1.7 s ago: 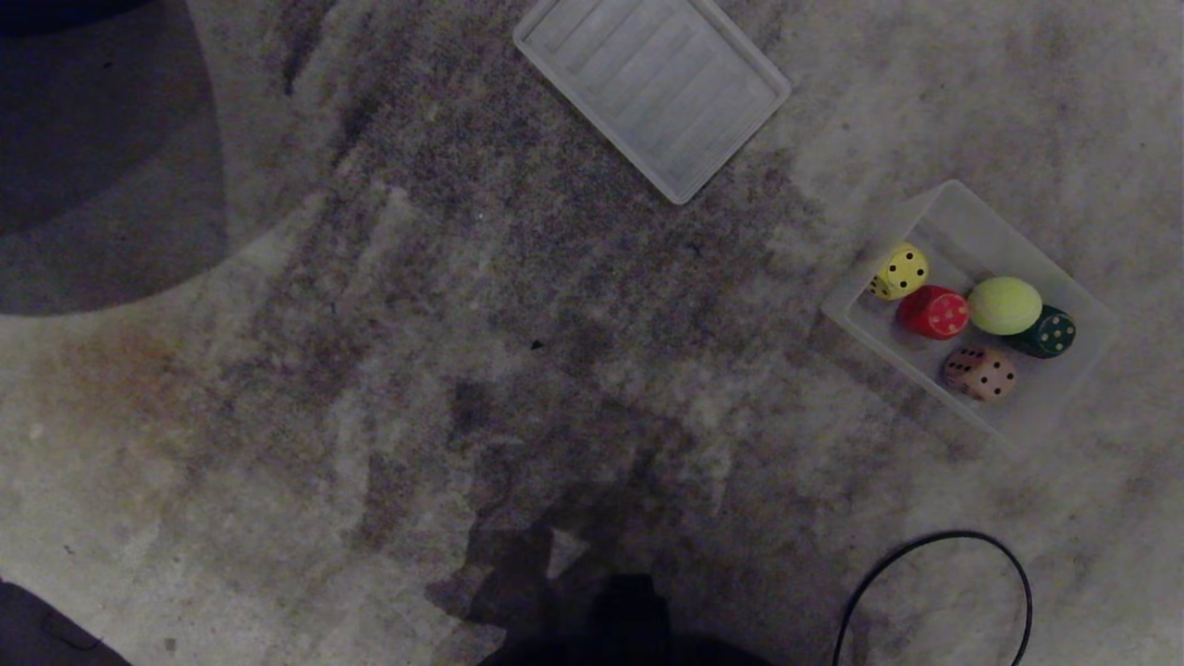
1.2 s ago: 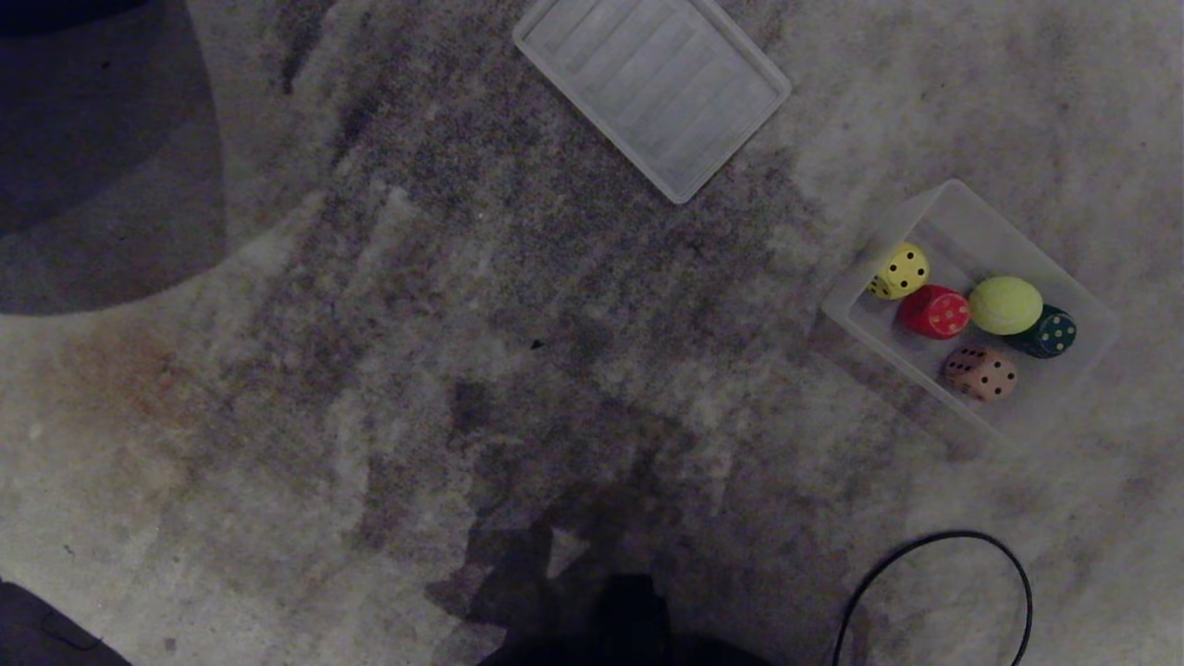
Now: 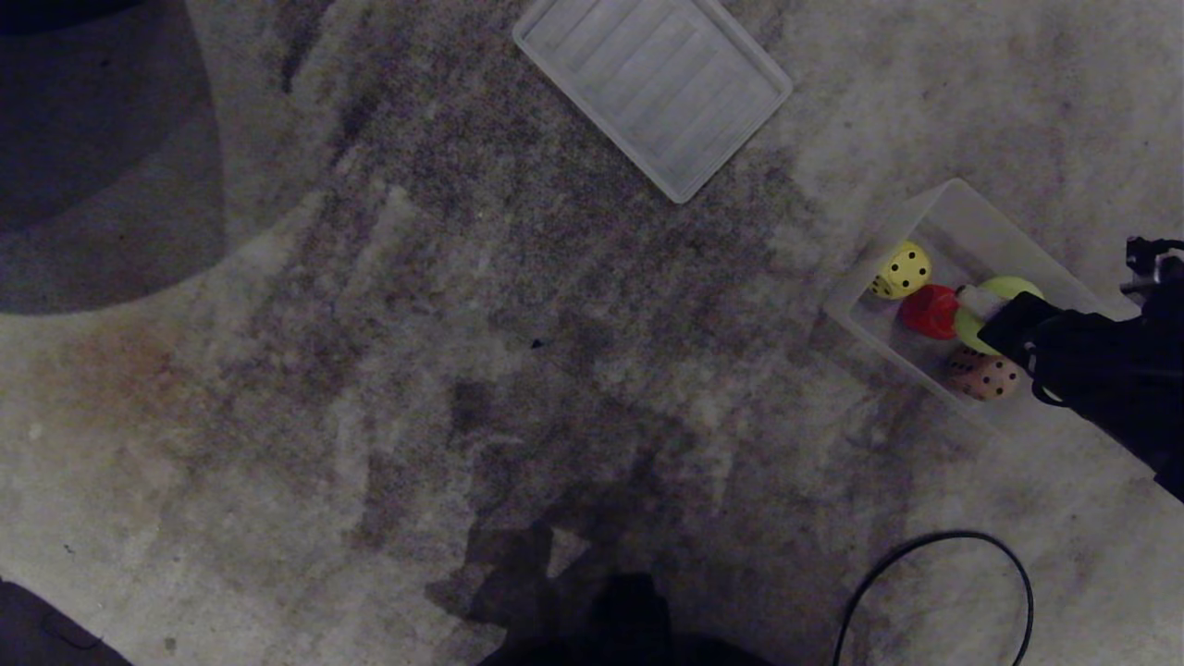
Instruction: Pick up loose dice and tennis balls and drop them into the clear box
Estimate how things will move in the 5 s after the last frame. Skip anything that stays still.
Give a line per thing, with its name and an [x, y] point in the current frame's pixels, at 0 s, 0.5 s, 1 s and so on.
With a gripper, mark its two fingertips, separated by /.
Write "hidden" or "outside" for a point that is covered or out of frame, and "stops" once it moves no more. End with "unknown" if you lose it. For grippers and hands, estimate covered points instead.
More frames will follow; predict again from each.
yellow-green tennis ball: [990, 322] [979, 298] [961, 267] [958, 263] [958, 263] [958, 263] [958, 263] [958, 263] [958, 263] [944, 272] [914, 292]
translucent ribbed plastic lid: [653, 67] [653, 67] [653, 67] [653, 67] [653, 67] [653, 67] [653, 67] [653, 67] [653, 67] [650, 85] [644, 129]
clear plastic box: [971, 316] [971, 316] [971, 316] [971, 316] [971, 316] [971, 316] [971, 316] [971, 316] [971, 316] [957, 324] [929, 340]
robot's right gripper: [962, 306]/[1004, 330] [955, 280]/[1017, 309] [987, 248]/[1060, 282] [1030, 313]/[1081, 334] [1137, 530]/[1139, 530] outside outside outside stops

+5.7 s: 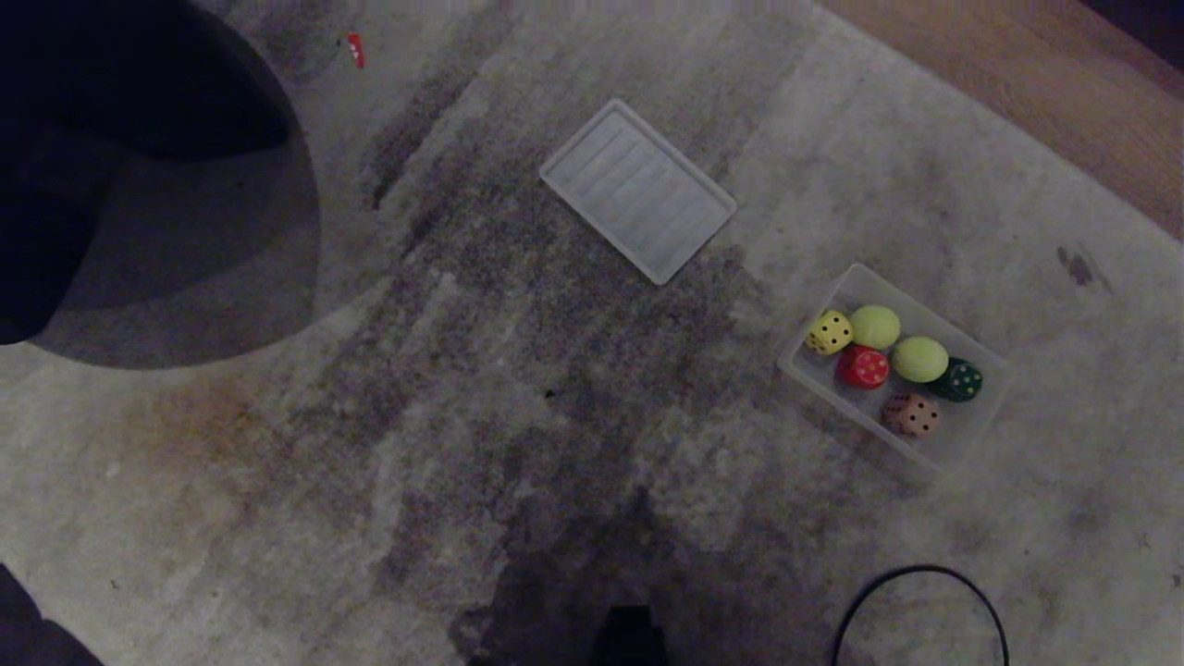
yellow-green tennis ball: [875, 327] [854, 350] [845, 361] [852, 393] [859, 431] [881, 453] [932, 488] [960, 509] [961, 513] [966, 536] [974, 557]
translucent ribbed plastic lid: [638, 191] [634, 230] [633, 244] [635, 272] [639, 305] [661, 314] [718, 321] [751, 327] [752, 331] [754, 349] [759, 362]
clear plastic box: [894, 368] [875, 389] [868, 398] [875, 432] [883, 473] [902, 497] [949, 534] [973, 559] [974, 563] [980, 587] [989, 609]

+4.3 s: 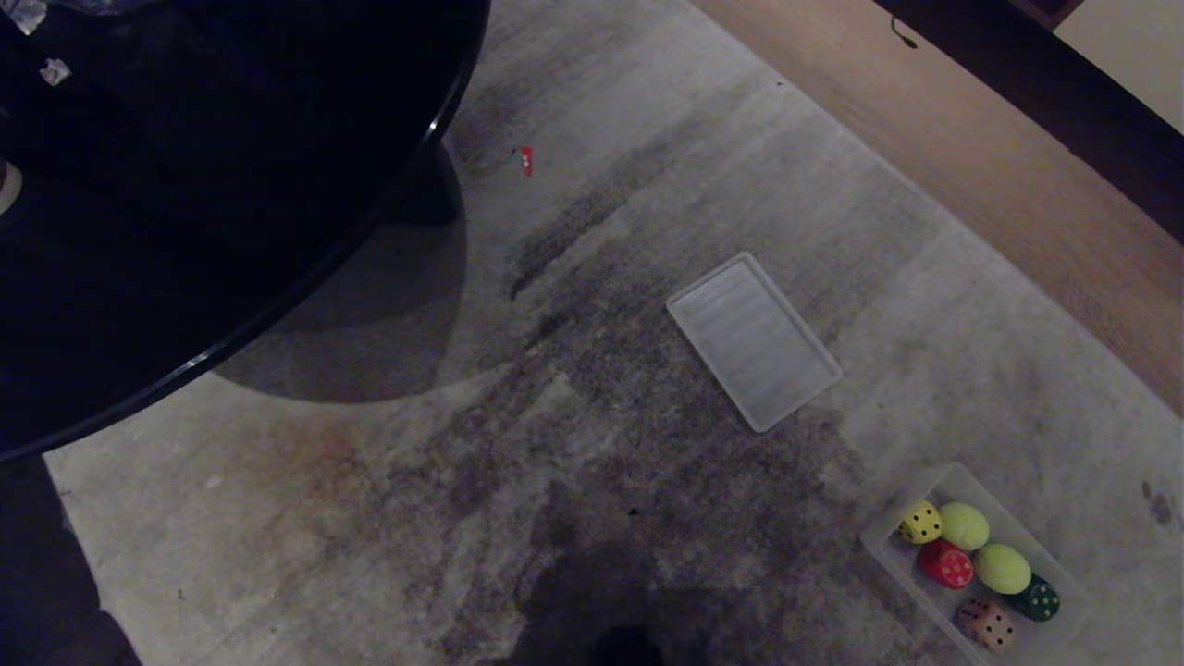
yellow-green tennis ball: [964, 525] [971, 558] [979, 548] [996, 534] [1015, 521] [1036, 512] stops
translucent ribbed plastic lid: [753, 340] [756, 366] [765, 347] [778, 322] [794, 294] [811, 271] stops
clear plastic box: [977, 575] [985, 610] [996, 601] [1010, 587] [1026, 576] [1042, 569] stops
robot's right gripper: outside outside outside outside outside outside outside outside [1069, 383]/[1070, 384] [936, 343]/[973, 368] [900, 326]/[944, 366]

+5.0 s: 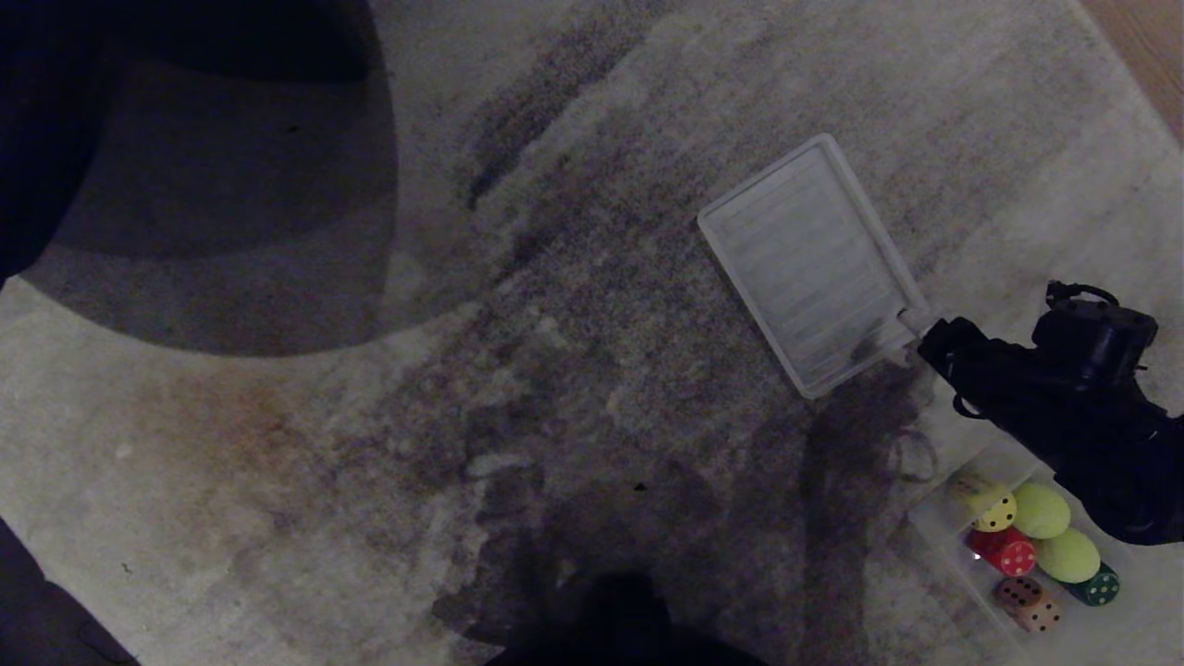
yellow-green tennis ball: [1040, 511] [1040, 511] [1040, 511] [1040, 511] [1040, 511] [1040, 511] [1040, 511] [1040, 511] [1040, 511] [1041, 500] [1046, 443]
translucent ribbed plastic lid: [814, 266] [814, 266] [814, 283] [835, 307] [882, 355] [945, 471] [1010, 625] [1027, 664] stops
clear plastic box: [1045, 568] [1045, 568] [1045, 568] [1045, 568] [1045, 568] [1045, 568] [1045, 568] [1045, 568] [1045, 568] [1046, 558] [1050, 502]
robot's right gripper: [900, 326]/[944, 366] [888, 339]/[927, 373] [908, 355]/[910, 357] [942, 358]/[943, 359] [1032, 389]/[1034, 391] [1149, 490]/[1153, 491] outside outside stops

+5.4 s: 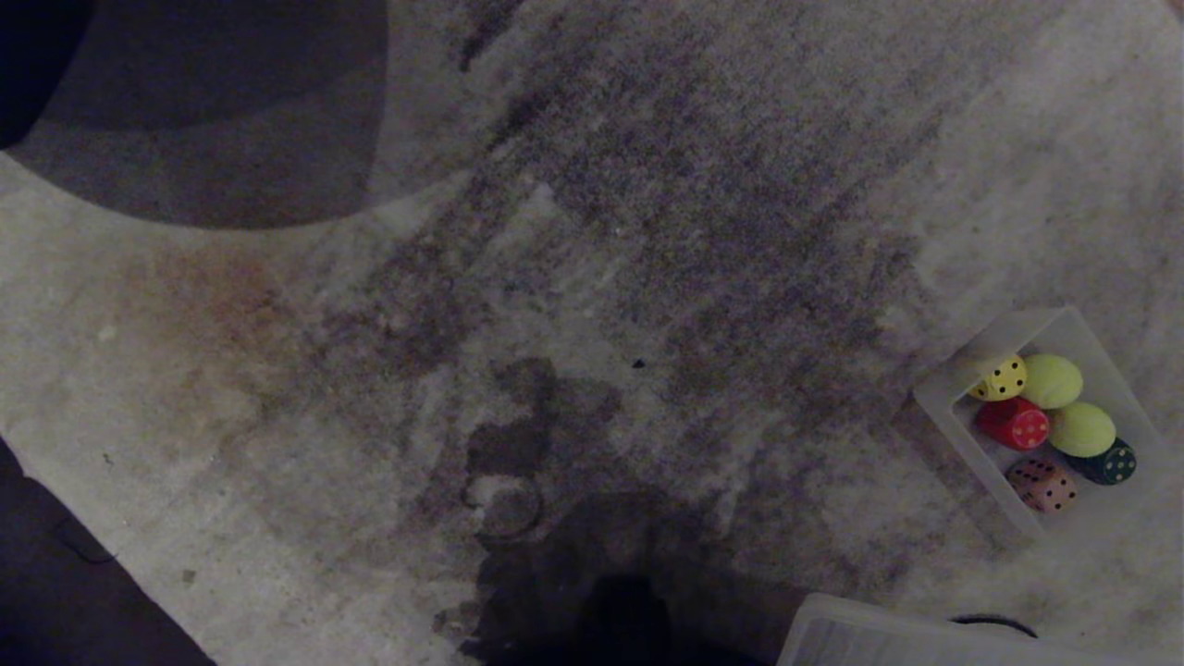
yellow-green tennis ball: [1051, 381] [955, 323] [860, 264] [794, 235] stops
translucent ribbed plastic lid: [1027, 664] [1027, 664] [1027, 664] [1024, 664] [1023, 664] [1024, 661] [996, 479] [930, 214] [837, 250] [818, 318] [842, 320]
clear plastic box: [1056, 440] [972, 377] [887, 314] [828, 282] stops
robot's right gripper: outside outside outside outside outside outside outside [1100, 304]/[1102, 307] [968, 318]/[969, 319] [955, 350]/[957, 351] [983, 333]/[985, 334]

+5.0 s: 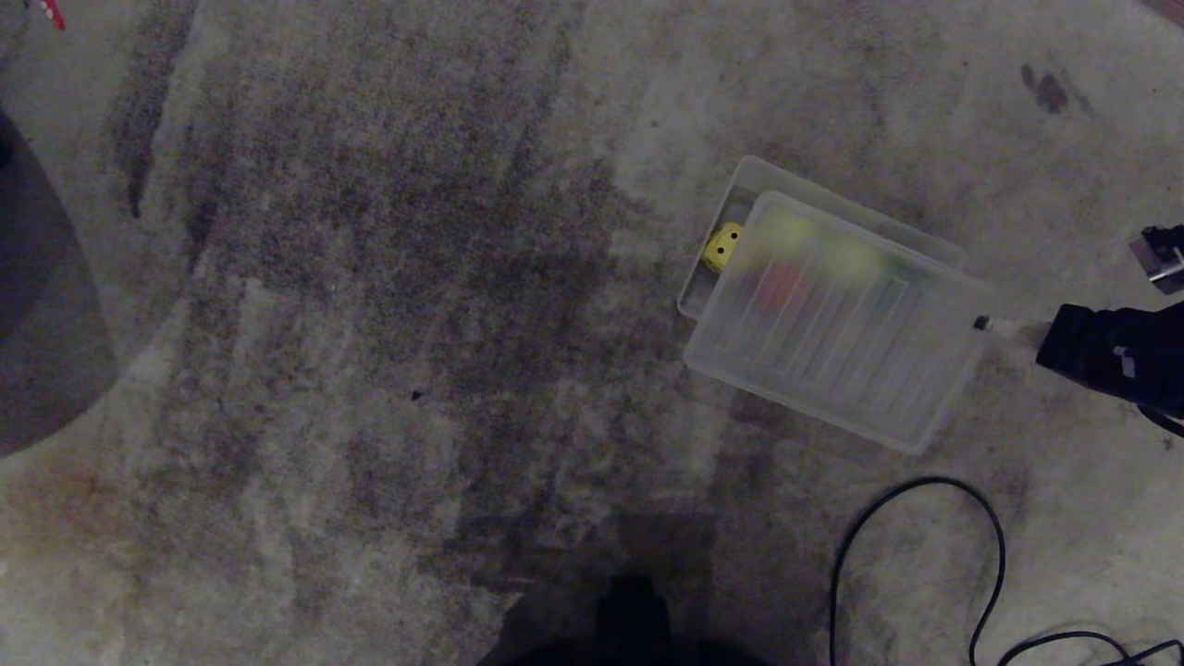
translucent ribbed plastic lid: [842, 320] [846, 306] [846, 297] [839, 293] [836, 292] [836, 292] [836, 292] [836, 292] [833, 290] [829, 285] [814, 284]
robot's right gripper: [983, 333]/[985, 334] [979, 324]/[981, 324] [982, 306]/[983, 307] [970, 288]/[998, 300] [979, 343]/[1017, 366] [997, 459]/[999, 459] [949, 473]/[950, 474] [908, 456]/[910, 456] [901, 440]/[902, 441] [896, 427]/[897, 427] [894, 402]/[896, 402]

